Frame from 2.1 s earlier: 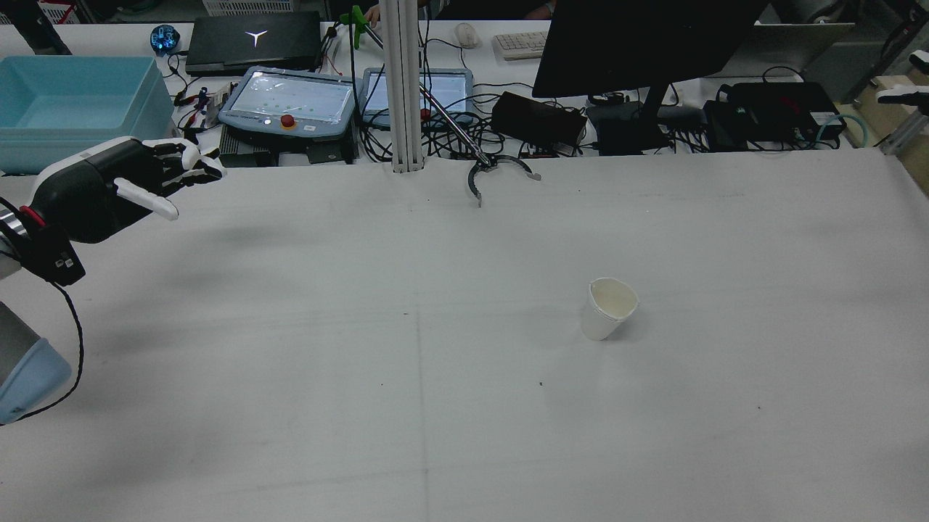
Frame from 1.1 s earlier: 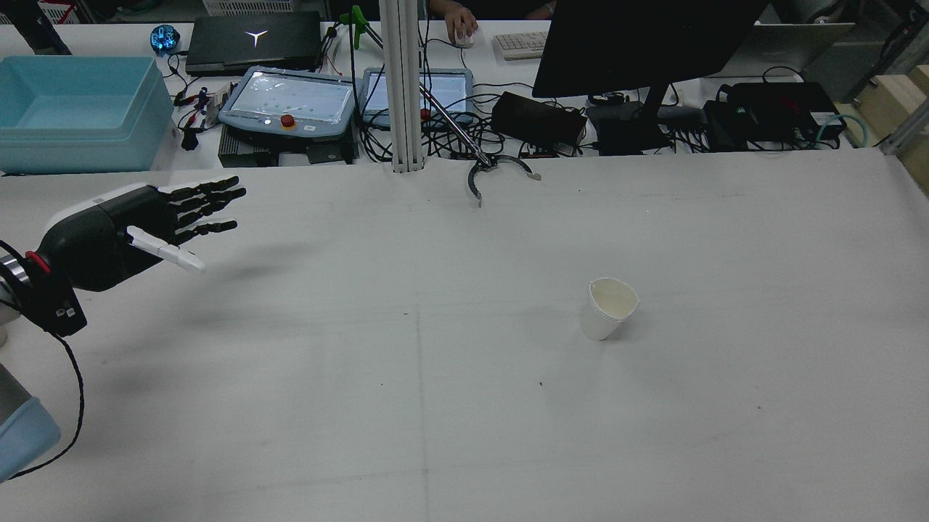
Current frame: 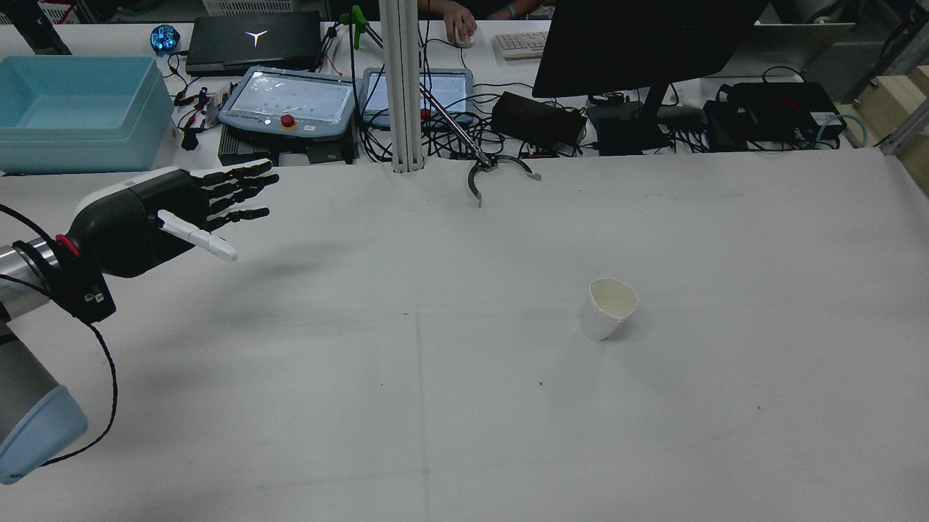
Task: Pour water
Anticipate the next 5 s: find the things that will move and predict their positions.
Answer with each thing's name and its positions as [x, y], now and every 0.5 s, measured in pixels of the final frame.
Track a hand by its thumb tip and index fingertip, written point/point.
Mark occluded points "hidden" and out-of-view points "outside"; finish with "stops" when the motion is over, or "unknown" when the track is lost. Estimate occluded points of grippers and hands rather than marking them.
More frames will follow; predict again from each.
left robot hand: [235, 257]/[270, 164] [246, 229]/[289, 124] [187, 169]/[220, 64] [48, 152]/[57, 27] outside outside outside outside outside outside outside
right robot hand: outside outside outside outside [928, 104]/[916, 77] [927, 104]/[912, 60] [924, 104]/[909, 43] [919, 105]/[903, 38] [913, 107]/[896, 41] [909, 109]/[891, 44] [906, 111]/[888, 48]

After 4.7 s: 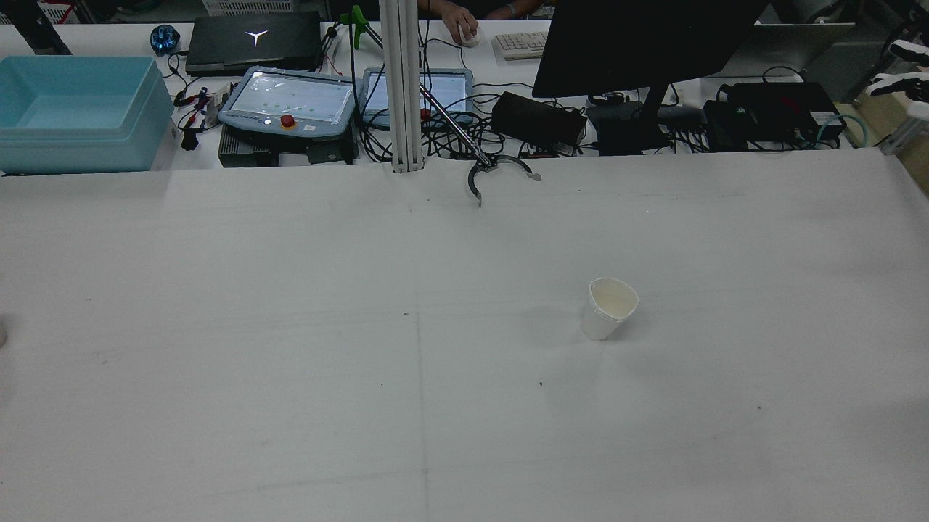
beige cup: [1, 335] [1, 335] [1, 335] [1, 335] hidden hidden hidden hidden [4, 283] [4, 288] [3, 292]
left robot hand: outside outside outside outside outside outside [0, 338]/[29, 268] [1, 328]/[51, 252] [2, 321]/[67, 240] [1, 325]/[64, 244] [0, 329]/[62, 248]
right robot hand: [907, 110]/[890, 45] [906, 112]/[887, 51] [906, 112]/[888, 49] [907, 112]/[888, 49] [907, 113]/[888, 50] [904, 114]/[886, 52] [878, 127]/[863, 65] [787, 170]/[781, 102] [668, 241]/[674, 162] [619, 291]/[635, 207] [615, 303]/[631, 225]

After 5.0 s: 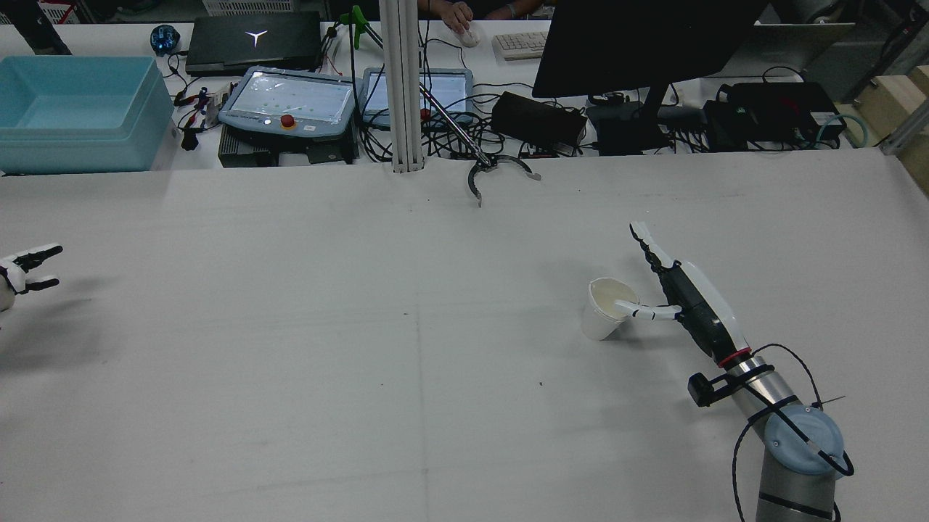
white paper cup: [608, 307] [607, 308] [608, 309] [610, 310] [609, 309] [609, 310] [608, 310] [608, 304] [621, 273] [633, 241] [638, 216]
beige cup: [3, 291] [3, 292] [3, 295] [2, 297] [1, 297] [1, 297] [1, 297] [2, 296] [8, 287] [15, 278] [166, 293]
left robot hand: [0, 329]/[62, 248] [1, 329]/[63, 249] [1, 330]/[62, 250] [0, 332]/[60, 252] [0, 332]/[60, 252] [0, 332]/[60, 252] [0, 332]/[59, 252] [2, 331]/[61, 250] [18, 326]/[79, 246] [33, 320]/[97, 242] [186, 336]/[242, 267]
right robot hand: [615, 303]/[631, 225] [602, 307]/[617, 231] [593, 308]/[609, 230] [589, 309]/[604, 230] [586, 318]/[600, 237] [586, 326]/[600, 245] [585, 327]/[598, 249] [586, 321]/[594, 247] [600, 292]/[598, 222] [615, 263]/[602, 197] [618, 241]/[599, 174]

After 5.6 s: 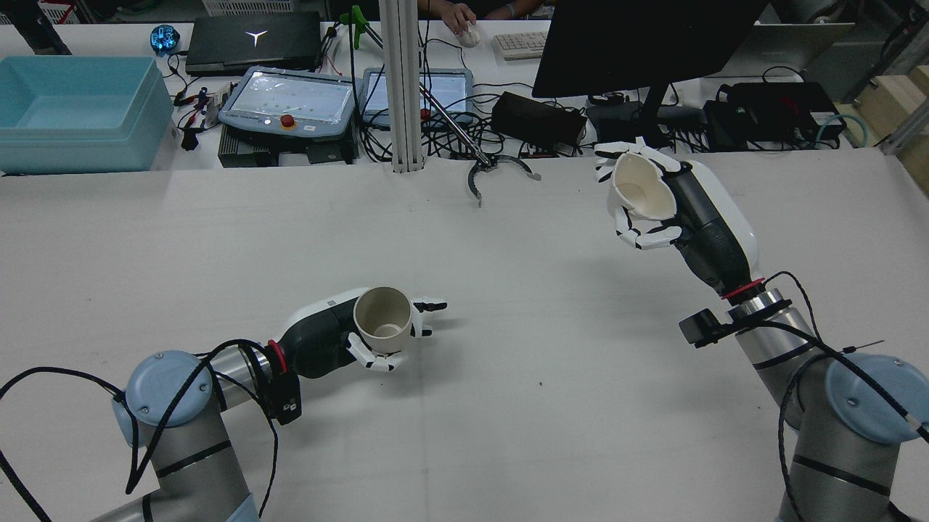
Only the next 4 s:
white paper cup: [640, 190] [563, 243] [511, 286] [515, 290] [574, 208] [671, 147] [678, 158] [679, 191] [679, 225]
beige cup: [383, 319] [424, 333] [455, 346] [462, 355] [423, 336] [168, 252] [4, 251] hidden hidden
left robot hand: [402, 361]/[446, 306] [438, 377]/[486, 320] [465, 392]/[515, 332] [470, 403]/[521, 338] [436, 382]/[487, 317] [190, 294]/[246, 229] [10, 284]/[56, 214] [5, 287]/[35, 218] [0, 290]/[14, 223]
right robot hand: [618, 218]/[595, 148] [553, 276]/[522, 188] [507, 321]/[477, 213] [508, 324]/[485, 202] [551, 243]/[513, 135] [642, 177]/[620, 77] [651, 185]/[636, 91] [655, 214]/[641, 137] [660, 242]/[646, 184]
human hand: [475, 17]/[466, 29] [475, 17]/[466, 29] [475, 17]/[466, 29] [475, 17]/[466, 29] [441, 10]/[433, 15] [376, 20]/[367, 20] stops

